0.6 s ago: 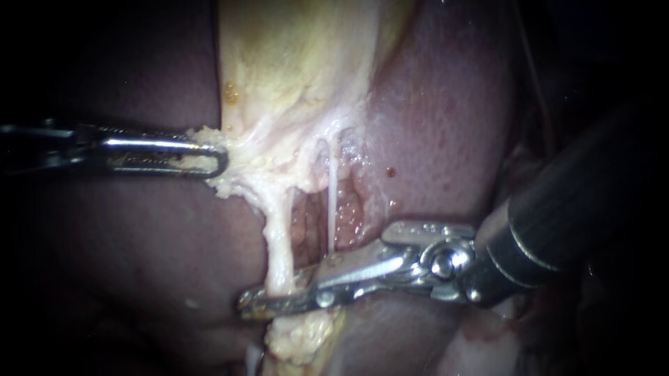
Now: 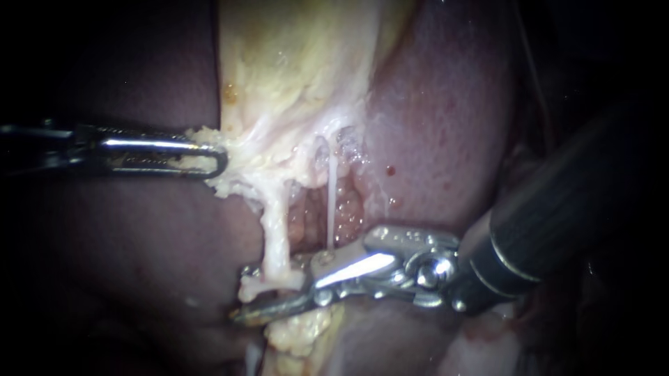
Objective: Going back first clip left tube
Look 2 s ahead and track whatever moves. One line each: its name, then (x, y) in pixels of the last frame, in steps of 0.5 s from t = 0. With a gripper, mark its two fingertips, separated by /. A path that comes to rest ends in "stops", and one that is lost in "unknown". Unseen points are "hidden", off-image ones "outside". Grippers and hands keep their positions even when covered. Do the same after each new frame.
white surgical clip: (272, 282) (281, 268) (285, 267) (288, 267) (291, 267)
left gripper: (227, 163)/(222, 157) (227, 162)/(222, 156) (236, 162)/(230, 156) (246, 162)/(240, 156) (256, 162)/(251, 156)
right gripper: (246, 273)/(231, 316) (256, 237)/(249, 287) (296, 218)/(292, 273) (341, 201)/(339, 262) (386, 185)/(386, 250)

